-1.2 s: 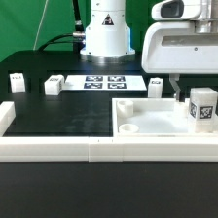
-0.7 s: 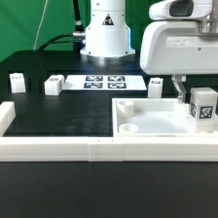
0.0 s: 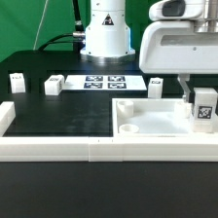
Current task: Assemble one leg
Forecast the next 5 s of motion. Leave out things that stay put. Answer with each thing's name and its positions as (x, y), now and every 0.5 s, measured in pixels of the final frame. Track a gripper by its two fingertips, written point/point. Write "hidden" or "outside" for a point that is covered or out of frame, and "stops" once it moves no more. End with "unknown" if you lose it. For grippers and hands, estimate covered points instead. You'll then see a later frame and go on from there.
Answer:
white table leg with markers: (204, 110) (200, 109) (201, 109) (201, 108) (202, 108) (202, 108) (202, 108) (201, 108) (197, 109) (189, 109) (176, 109)
white square tabletop with sockets: (163, 120) (163, 120) (163, 120) (163, 119) (162, 119) (162, 119) (162, 119) (161, 119) (158, 119) (152, 118) (145, 116)
gripper: (195, 102)/(214, 102) (194, 101)/(211, 103) (200, 100)/(211, 104) (205, 100)/(208, 104) (202, 99)/(210, 106) (192, 99)/outside (187, 97)/outside (174, 100)/(216, 101) (185, 101)/(205, 101) (184, 100)/(203, 102) (167, 99)/(183, 103)

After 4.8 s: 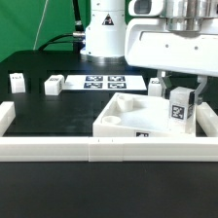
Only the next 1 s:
white table leg with markers: (182, 110) (166, 109) (169, 109)
white square tabletop with sockets: (147, 117) (141, 115) (142, 116)
gripper: (173, 100)/(191, 103) (160, 98)/(175, 102) (153, 95)/(184, 105)

